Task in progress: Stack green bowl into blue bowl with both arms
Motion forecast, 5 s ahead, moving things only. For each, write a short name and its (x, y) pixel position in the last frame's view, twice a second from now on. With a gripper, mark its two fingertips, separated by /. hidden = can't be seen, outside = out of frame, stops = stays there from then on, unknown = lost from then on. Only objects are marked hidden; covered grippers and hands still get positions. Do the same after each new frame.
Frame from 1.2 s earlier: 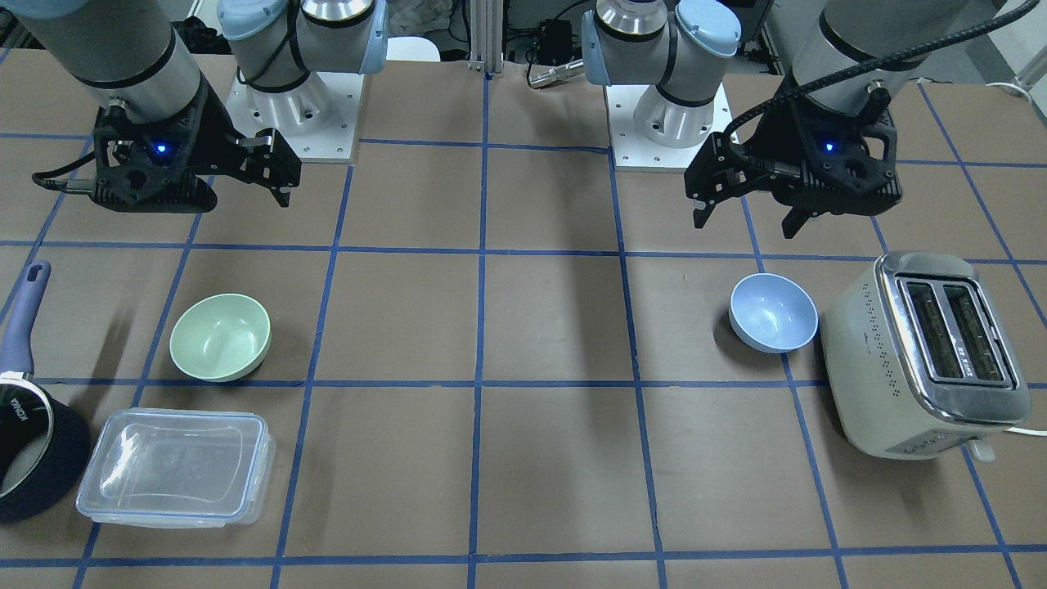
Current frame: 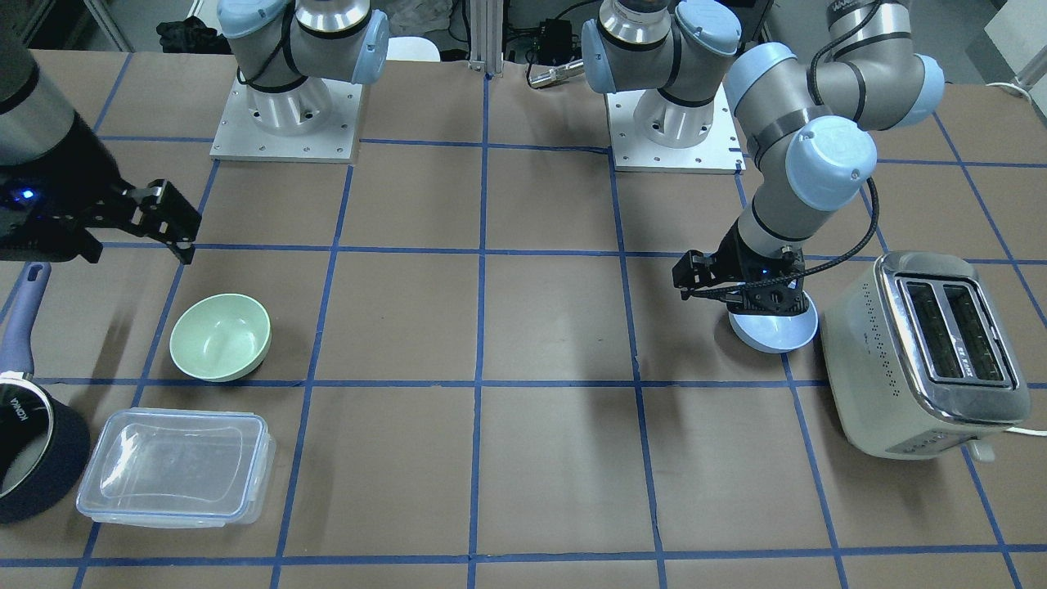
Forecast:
green bowl: (221, 337) (221, 337) (221, 337) (221, 337) (221, 337) (201, 334) (215, 331) (270, 330) (332, 331) (445, 345) (483, 358)
blue bowl: (774, 313) (774, 313) (774, 313) (719, 331) (662, 350) (560, 360) (497, 369) (486, 377) (476, 384) stops
robot's left gripper: (744, 296)/(686, 294) (754, 309)/(701, 310) (741, 317)/(719, 318) (736, 325)/(733, 325) (620, 351)/(617, 352) (494, 360)/(492, 360) (450, 369)/(445, 369) (555, 382)/(505, 379) (712, 329)/(639, 321) (767, 271)/(689, 269) (762, 260)/(684, 257)
robot's right gripper: (189, 260)/(104, 258) (149, 315)/(74, 314) (182, 324)/(116, 327) (210, 340)/(151, 343) (204, 341)/(177, 343) (177, 335)/(174, 336) (140, 337)/(137, 337) (154, 338)/(151, 339) (291, 335)/(288, 335) (426, 346)/(423, 346) (442, 357)/(439, 357)

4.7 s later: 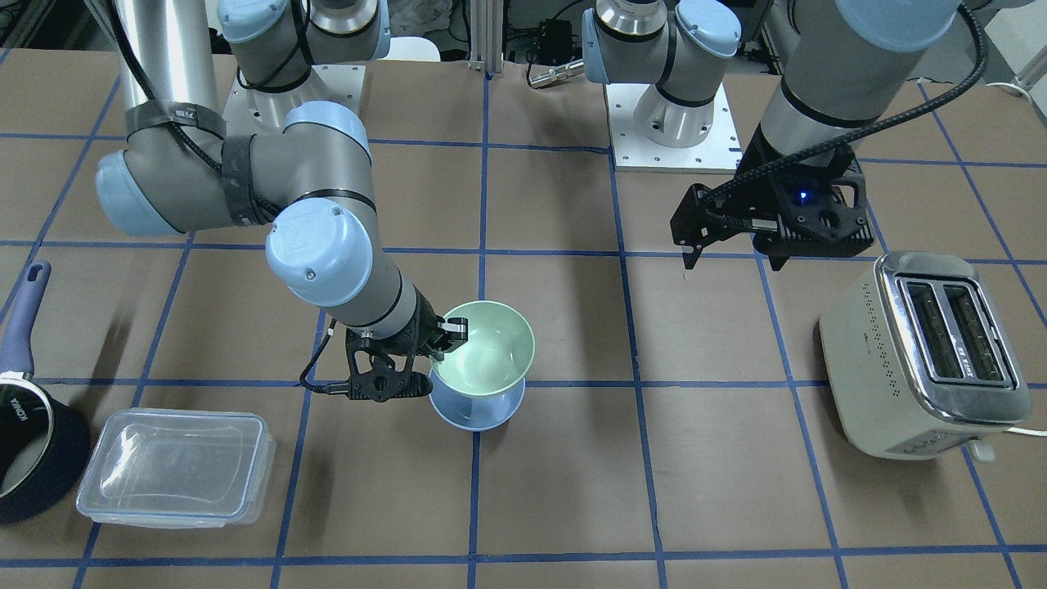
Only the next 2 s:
green bowl: (483, 350) (483, 362) (481, 370) (479, 374) (477, 378)
robot's right gripper: (438, 351)/(435, 351) (442, 360)/(439, 360) (447, 360)/(418, 362) (376, 330)/(305, 326) (285, 245)/(202, 240)

